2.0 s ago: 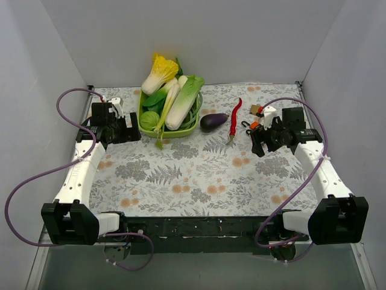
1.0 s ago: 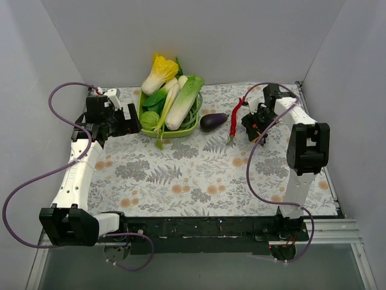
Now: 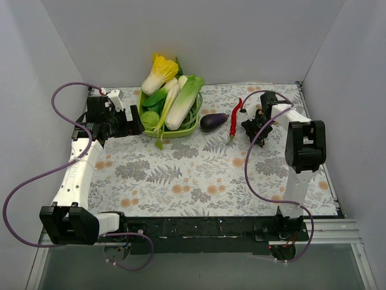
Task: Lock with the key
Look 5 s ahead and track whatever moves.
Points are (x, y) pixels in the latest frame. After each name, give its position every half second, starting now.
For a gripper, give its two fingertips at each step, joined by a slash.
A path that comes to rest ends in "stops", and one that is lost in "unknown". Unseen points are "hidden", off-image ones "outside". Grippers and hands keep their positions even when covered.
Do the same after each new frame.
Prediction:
yellow padlock: hidden hidden (224, 145) (219, 157) (214, 167) (211, 175) (210, 178) (209, 175) (208, 162) (211, 161) (211, 159)
small silver keys: (261, 143) hidden hidden (228, 172) (226, 176) (224, 184) (223, 186) (222, 180) (222, 164) (224, 163) hidden
robot's left gripper: (124, 131)/(144, 128) (130, 131)/(149, 129) (152, 128)/(163, 138) (179, 143)/(184, 167) (199, 158)/(195, 177) (204, 170)/(200, 179) (205, 175)/(203, 180) (204, 178)/(203, 179) (197, 160)/(197, 161) (203, 163)/(204, 164) (205, 159)/(205, 161)
robot's right gripper: (251, 144)/(258, 138) (248, 149)/(254, 143) (227, 155)/(228, 146) (223, 167)/(223, 153) (215, 182)/(213, 171) (214, 186)/(211, 175) (214, 188)/(210, 178) (215, 185)/(212, 169) (223, 169)/(223, 148) (217, 171)/(216, 150) (212, 168)/(211, 161)

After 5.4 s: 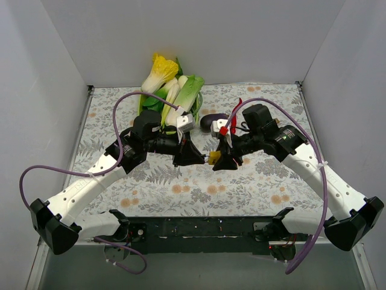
yellow padlock: (212, 158) (212, 158) (211, 159) (210, 160) (208, 161) (207, 161) (207, 161) (206, 161) (205, 160) stops
robot's left gripper: (205, 160)/(205, 161) (206, 160)/(206, 162) (207, 161)/(207, 162) (206, 161)/(207, 162) (204, 162)/(204, 164) (206, 161)/(206, 162) (205, 162)/(205, 163) (206, 165)/(206, 166) (201, 161)/(202, 168) (192, 156)/(194, 164) (192, 156)/(193, 160)
robot's right gripper: (212, 168)/(211, 161) (211, 169)/(211, 161) (211, 170)/(211, 163) (209, 171)/(209, 165) (209, 174)/(208, 167) (206, 172)/(205, 166) (204, 172)/(204, 166) (205, 176)/(206, 171) (203, 170)/(202, 164) stops

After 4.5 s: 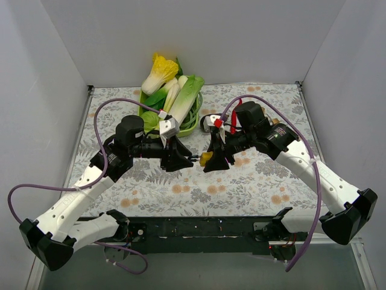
yellow padlock: (203, 158) (203, 157) (204, 157) (204, 157) (206, 162) (207, 163) (206, 163) (203, 160) (195, 160) (198, 157) (198, 153)
robot's left gripper: (192, 155)/(194, 163) (192, 156)/(193, 160) (193, 156)/(193, 159) (196, 158)/(196, 159) (201, 164)/(202, 165) (203, 165)/(203, 166) (201, 164)/(201, 167) (199, 163)/(199, 165) (189, 158)/(189, 159) (190, 155)/(191, 156) (192, 151)/(192, 152)
robot's right gripper: (203, 170)/(201, 163) (203, 168)/(202, 161) (202, 168)/(202, 161) (203, 168)/(202, 161) (204, 173)/(203, 167) (206, 175)/(207, 169) (204, 173)/(203, 167) (201, 171)/(200, 164) (209, 163)/(208, 147) (209, 168)/(209, 156) (203, 162)/(202, 158)

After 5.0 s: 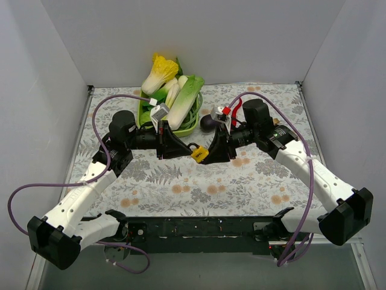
yellow padlock: (198, 153) (198, 155) (197, 157) (197, 158) (188, 141) (187, 141) (186, 143) (188, 149) (191, 165) (193, 170) (193, 171)
small silver keys: (206, 161) (206, 163) (207, 164) (208, 165) (237, 165) (280, 161) (286, 164) (285, 164) (285, 164) hidden hidden
robot's left gripper: (192, 151)/(192, 152) (190, 147)/(192, 154) (190, 150)/(191, 157) (191, 153)/(192, 153) (182, 138)/(182, 138) (182, 136)/(182, 136) (181, 139)/(181, 140) (182, 143)/(182, 144) (188, 161)/(188, 161) (188, 163)/(188, 164) (189, 164)/(189, 165)
robot's right gripper: (203, 161)/(203, 159) (203, 161)/(203, 161) (204, 162)/(204, 162) (205, 161)/(205, 161) (238, 159)/(238, 159) (282, 158)/(282, 158) (286, 161)/(286, 161) (280, 150)/(292, 147) (231, 163)/(232, 138) (211, 189)/(205, 162) (200, 183)/(197, 162)

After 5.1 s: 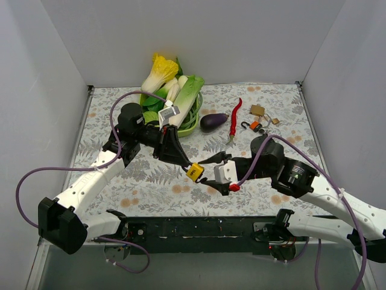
yellow padlock: (194, 172) (194, 174) (194, 176) (194, 173) (194, 168) (195, 157) (197, 155) (200, 155) (224, 159) (260, 165) (271, 164)
robot's left gripper: (189, 164)/(189, 165) (190, 166)/(190, 167) (192, 168)/(192, 169) (194, 168)/(193, 168) (192, 161)/(192, 161) (191, 150)/(191, 150) (195, 148)/(195, 148) (195, 147)/(196, 147) (179, 133)/(191, 130) (171, 128)/(184, 124) (171, 129)/(184, 125)
robot's right gripper: (200, 182)/(197, 164) (200, 182)/(197, 167) (198, 185)/(196, 174) (199, 185)/(197, 176) (203, 179)/(203, 160) (204, 170)/(209, 149) (195, 163)/(201, 145) (195, 158)/(198, 146) (232, 153)/(240, 145) (261, 166)/(270, 163) (267, 164)/(276, 162)

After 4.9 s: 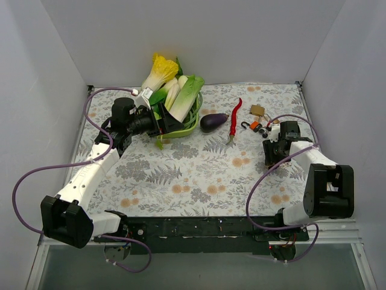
orange padlock with black keys: (253, 126) (253, 126) (253, 126) (253, 126) (253, 126) (254, 126) (255, 126) (239, 135) (217, 148) (210, 157) (209, 159)
robot's left gripper: (171, 129)/(184, 125) (171, 129)/(183, 125) (171, 128)/(184, 126) (175, 127)/(186, 127) (175, 127)/(186, 128) (175, 127)/(186, 128) (175, 127)/(186, 128) (176, 129)/(186, 130) (185, 145)/(188, 149) (198, 160)/(199, 165) (200, 161)/(201, 164)
robot's right gripper: (267, 163)/(276, 162) (264, 164)/(276, 162) (262, 143)/(278, 138) (249, 122)/(262, 114) (250, 128)/(261, 119) (252, 131)/(260, 125) (254, 131)/(260, 126) (253, 121)/(258, 114) (219, 151)/(220, 140) (213, 162)/(212, 151) (212, 164)/(210, 153)

